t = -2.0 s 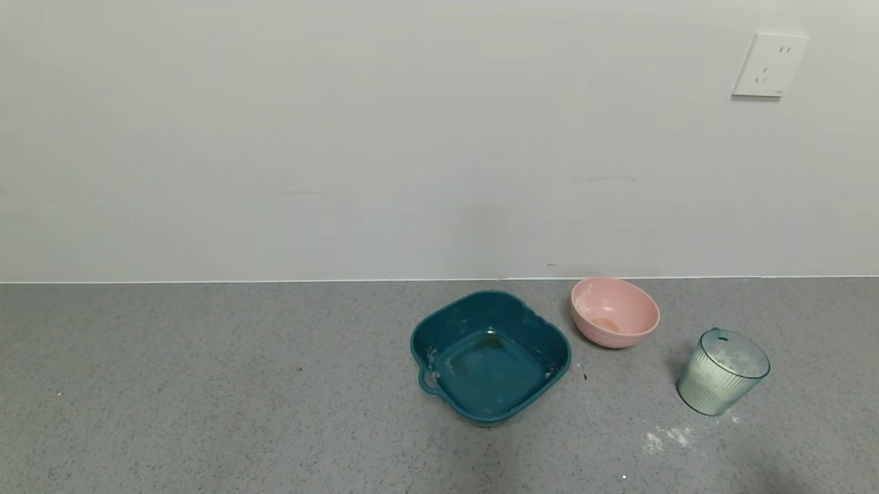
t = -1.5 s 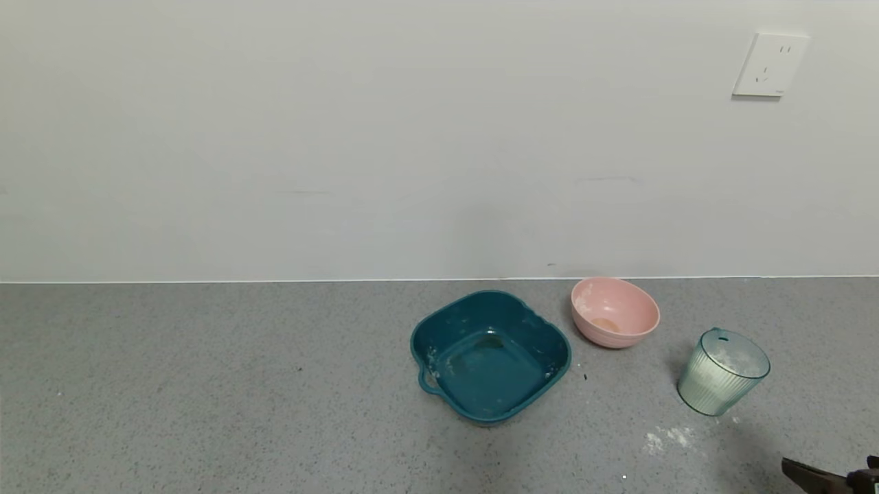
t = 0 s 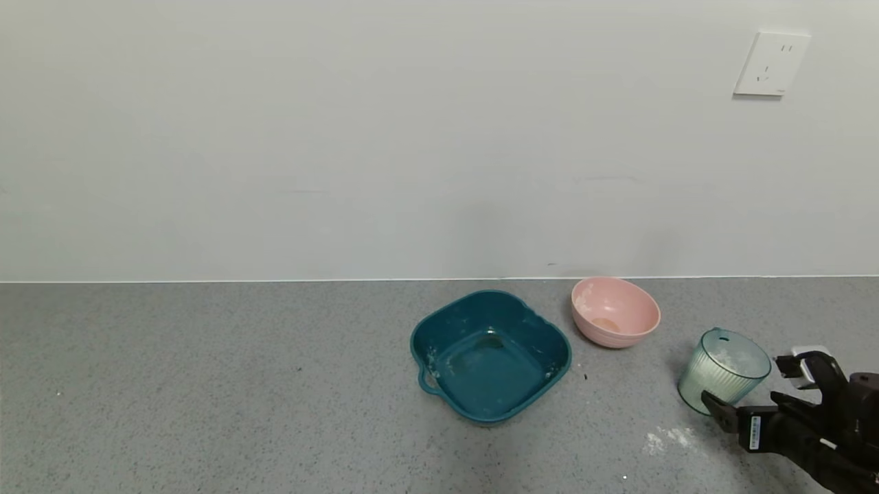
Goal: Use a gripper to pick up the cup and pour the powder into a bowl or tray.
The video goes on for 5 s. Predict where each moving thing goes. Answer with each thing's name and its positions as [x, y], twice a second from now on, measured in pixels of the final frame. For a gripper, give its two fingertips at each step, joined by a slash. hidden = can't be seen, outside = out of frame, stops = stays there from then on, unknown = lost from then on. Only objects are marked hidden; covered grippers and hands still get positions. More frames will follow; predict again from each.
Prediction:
translucent ribbed cup: [721, 372] [722, 371] [723, 370] [724, 369] [727, 367] [729, 354] [735, 314] [731, 267] [680, 235] [638, 228] [605, 238]
white powder: [717, 380] [718, 379] [719, 378] [720, 377] [723, 375] [725, 362] [731, 322] [728, 275] [678, 244] [638, 237] [606, 247]
robot's right gripper: [709, 399]/[775, 398] [697, 401]/[759, 399] [689, 379]/[749, 377] [687, 373]/[745, 372] [693, 373]/[738, 372] [694, 361]/[739, 359] [698, 327]/[744, 322] [697, 282]/[745, 273] [657, 246]/[706, 232] [594, 242]/[642, 224] [555, 264]/[597, 236]

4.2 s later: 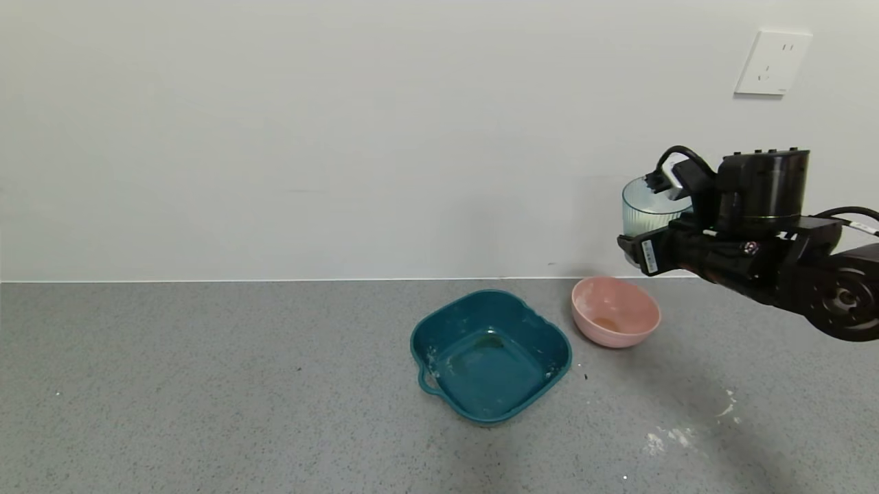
translucent ribbed cup: [658, 222] [625, 232] [592, 242] [566, 252] [565, 262] [568, 274] [570, 290] [567, 305] [563, 309] [560, 301] [564, 289]
white powder: [657, 232] [625, 241] [594, 251] [568, 260] [568, 271] [570, 283] [568, 300] [556, 320] [524, 360] [496, 383] [485, 388]
robot's right gripper: [631, 239]/[681, 223] [573, 253]/[620, 230] [546, 271]/[587, 241] [562, 276]/[595, 238] [563, 292]/[583, 245] [577, 291]/[585, 243] [583, 306]/[579, 258] [580, 322]/[566, 276] [580, 328]/[562, 283] [574, 321]/[560, 275] [572, 302]/[568, 255]

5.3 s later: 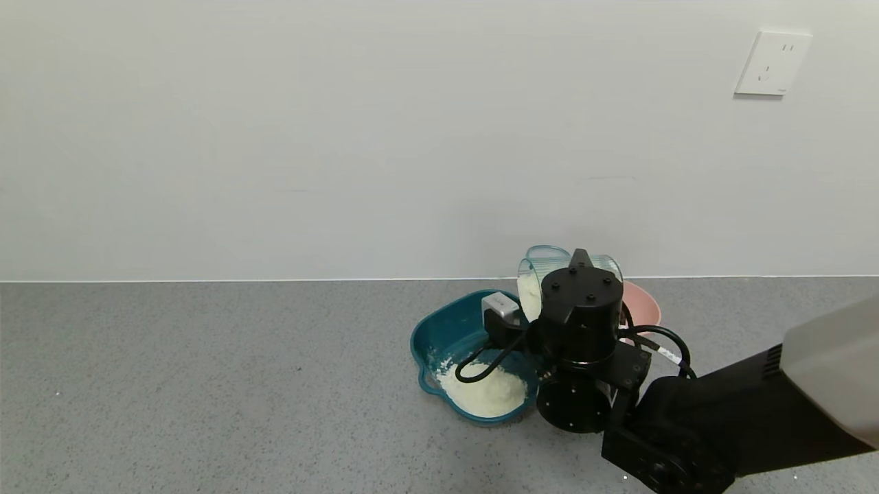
translucent ribbed cup: [569, 284] [580, 270] [592, 258] [614, 258] [665, 276] [729, 304] [756, 325] [737, 357] [727, 374] [722, 383] [717, 384]
robot's right gripper: [576, 300]/[580, 253] [585, 290]/[602, 243] [594, 283]/[632, 243] [606, 287]/[656, 256] [634, 297]/[693, 280] [700, 326]/[765, 319] [715, 336]/[779, 337] [702, 368]/[761, 369] [694, 382]/[751, 384] [690, 390]/[745, 392] [683, 392]/[740, 392]

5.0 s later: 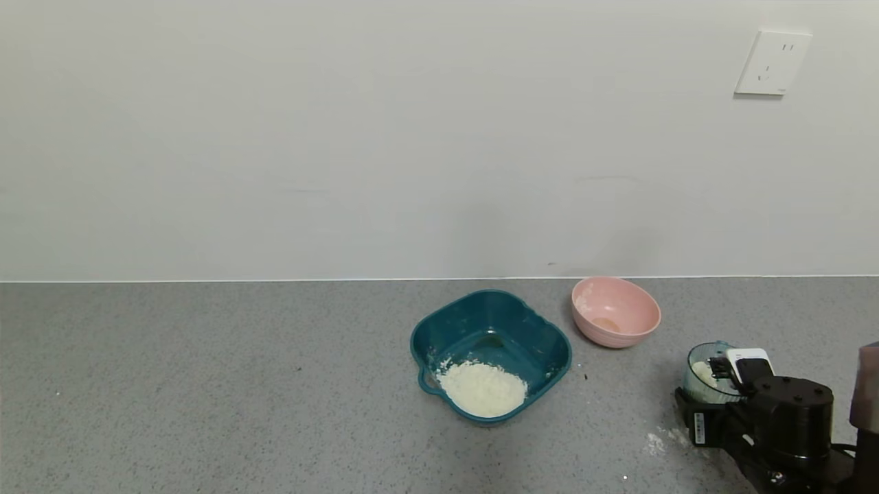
translucent ribbed cup: [717, 384] [718, 389] [718, 391] [731, 394] stops
robot's right gripper: [683, 392]/[740, 392] [679, 392]/[745, 392] [683, 385]/[755, 386] [706, 381]/[786, 382] [731, 366]/[819, 371] [756, 369]/[853, 372] [808, 401]/outside outside outside outside outside

